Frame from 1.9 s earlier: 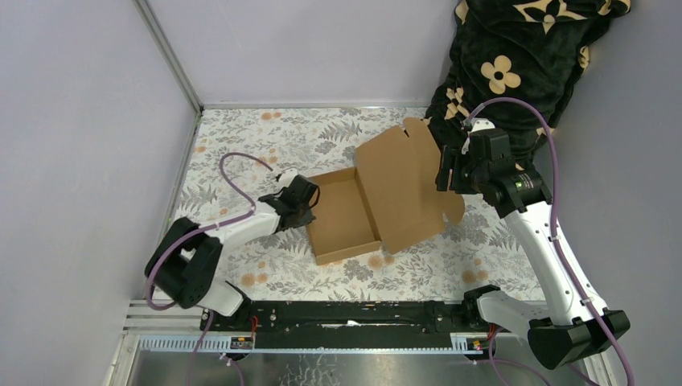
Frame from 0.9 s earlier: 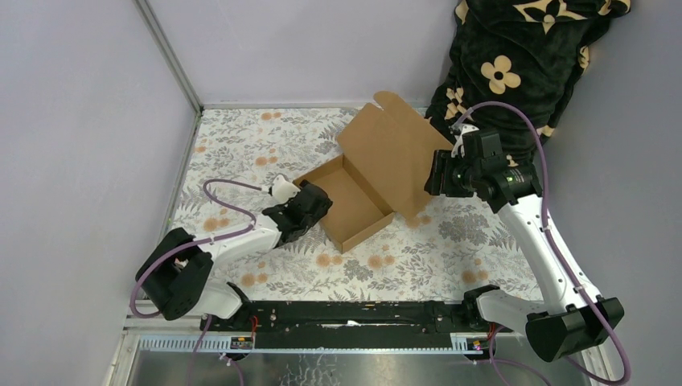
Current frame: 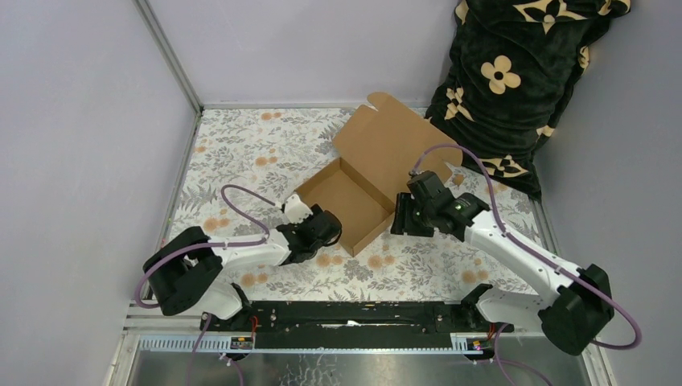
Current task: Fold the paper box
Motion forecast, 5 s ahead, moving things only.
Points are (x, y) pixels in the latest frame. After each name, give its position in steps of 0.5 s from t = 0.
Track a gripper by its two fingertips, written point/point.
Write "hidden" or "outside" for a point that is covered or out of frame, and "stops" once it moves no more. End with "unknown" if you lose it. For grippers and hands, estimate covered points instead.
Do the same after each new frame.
brown cardboard box: (376, 171) (375, 172) (372, 173) (368, 171) (368, 171) (368, 171) (368, 171) (349, 175) (331, 179) (330, 176) (335, 174)
robot's left gripper: (317, 235)/(332, 225) (332, 247)/(347, 236) (335, 249)/(351, 239) (335, 236)/(351, 226) (319, 224)/(336, 213) (274, 197)/(294, 184) (278, 197)/(299, 187) (274, 195)/(294, 184) stops
robot's right gripper: (392, 231)/(408, 232) (374, 224)/(392, 224) (375, 228)/(388, 227) (383, 208)/(393, 205) (381, 207)/(397, 201) (378, 216)/(400, 214) (375, 223)/(390, 223) (386, 219)/(392, 218) (381, 209)/(391, 204) (387, 206)/(390, 204) (392, 205)/(394, 204)

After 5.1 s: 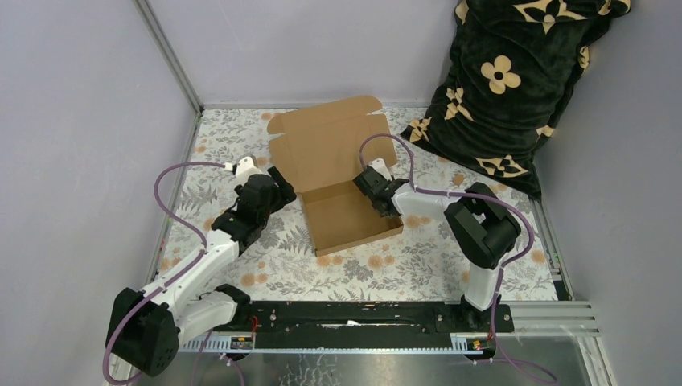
robot's left gripper: (270, 195)/(290, 185) (269, 195)/(290, 185) (268, 196)/(289, 185) (268, 196)/(288, 186) (270, 193)/(291, 184) (285, 198)/(308, 193) (285, 187)/(309, 183) (283, 188)/(307, 183) (282, 188)/(306, 184) (282, 189)/(306, 185) (283, 194)/(307, 190)
robot's right gripper: (390, 206)/(399, 203) (387, 197)/(400, 193) (379, 189)/(389, 186) (384, 189)/(386, 188) (388, 194)/(401, 191) (394, 192)/(414, 189) (438, 180)/(460, 185) (451, 182)/(472, 190) (449, 180)/(468, 188) (455, 181)/(462, 184) (449, 186)/(456, 188)

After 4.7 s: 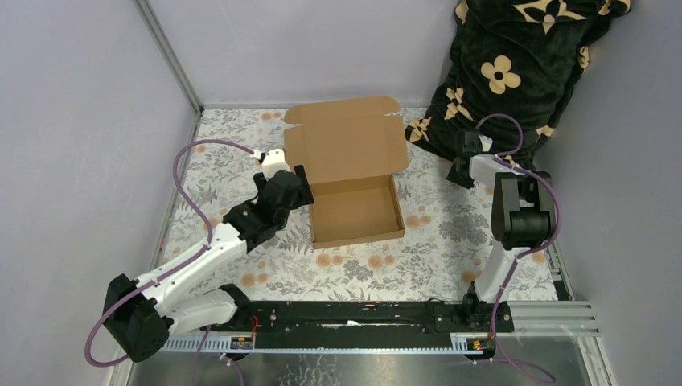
robot's left gripper: (282, 190)/(307, 185) (283, 195)/(307, 190) (280, 207)/(303, 200) (279, 209)/(302, 202) (277, 208)/(300, 201) (264, 181)/(291, 169) (258, 145)/(285, 135) (264, 141)/(288, 136) (269, 138)/(291, 135) (273, 135)/(294, 134) (277, 139)/(294, 137)
robot's right gripper: (456, 181)/(462, 184) (425, 183)/(433, 184) (392, 186)/(400, 185) (364, 201)/(373, 198) (358, 203)/(376, 197) (370, 168)/(396, 160) (393, 128)/(415, 127) (395, 115)/(411, 115) (394, 117)/(405, 117) (391, 120)/(400, 120) (390, 120)/(396, 120)

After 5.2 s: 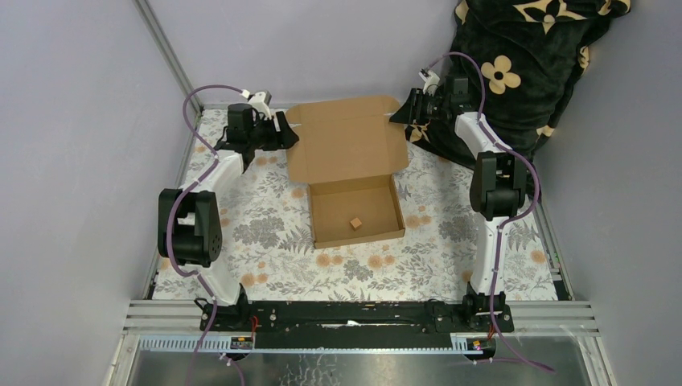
brown cardboard box: (348, 171) (348, 171) (348, 171) (348, 170) (348, 170) (347, 170) (347, 171) (351, 176) (354, 181) (358, 184) (359, 187)
small wooden cube: (356, 223) (356, 223) (356, 223) (356, 223) (356, 223) (356, 223) (357, 224) (360, 228) (359, 235) (362, 240) (361, 243)
robot's left gripper: (278, 136)/(294, 134) (281, 133)/(292, 132) (269, 131)/(285, 129) (275, 130)/(288, 129) (279, 126)/(286, 125) (281, 124)/(286, 124) (285, 126)/(288, 125) (293, 129)/(296, 129) (303, 130)/(305, 130) (311, 131)/(312, 131) (309, 135)/(310, 135)
robot's right gripper: (390, 120)/(395, 120) (391, 120)/(395, 120) (391, 122)/(395, 123) (390, 126)/(393, 126) (390, 124)/(393, 124) (387, 122)/(390, 122) (385, 123)/(387, 123) (389, 122)/(389, 122) (394, 130)/(394, 130) (403, 139)/(403, 139) (406, 144)/(406, 144)

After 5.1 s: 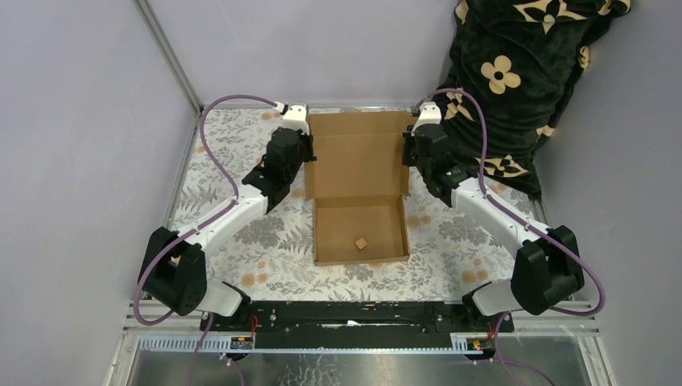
brown cardboard box: (359, 188) (359, 183) (358, 175) (357, 172) (355, 172) stops
small wooden cube: (360, 243) (359, 238) (356, 229) (352, 225) (350, 225) (350, 225) (351, 225) (349, 225) (347, 230) stops
robot's left gripper: (309, 135)/(310, 135) (308, 130)/(309, 130) (306, 122)/(311, 121) (292, 132)/(305, 131) (281, 125)/(294, 124) (299, 121)/(307, 122) (302, 119)/(308, 120) (313, 119)/(313, 119) (310, 125)/(310, 125) (306, 127)/(306, 127) (306, 129)/(306, 129)

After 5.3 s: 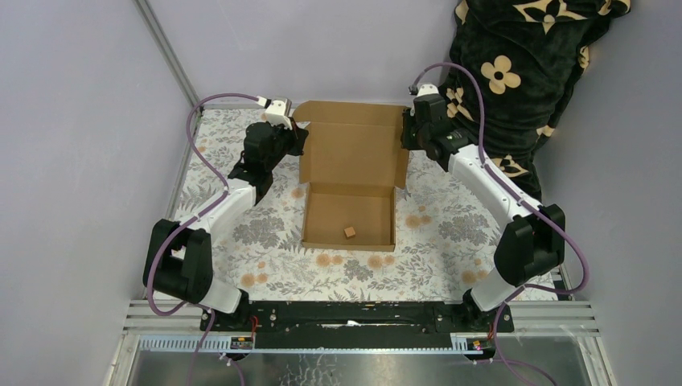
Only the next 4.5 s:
small wooden cube: (350, 231) (350, 231) (350, 231) (347, 232) (347, 234) (346, 234) (341, 237) (332, 242) stops
robot's right gripper: (403, 138)/(408, 137) (404, 132)/(407, 132) (415, 130)/(425, 130) (411, 130)/(420, 130) (406, 132)/(413, 132) (406, 132)/(409, 132) (404, 136)/(408, 135) (401, 143)/(403, 143) (400, 145)/(401, 145) (397, 140)/(397, 140)

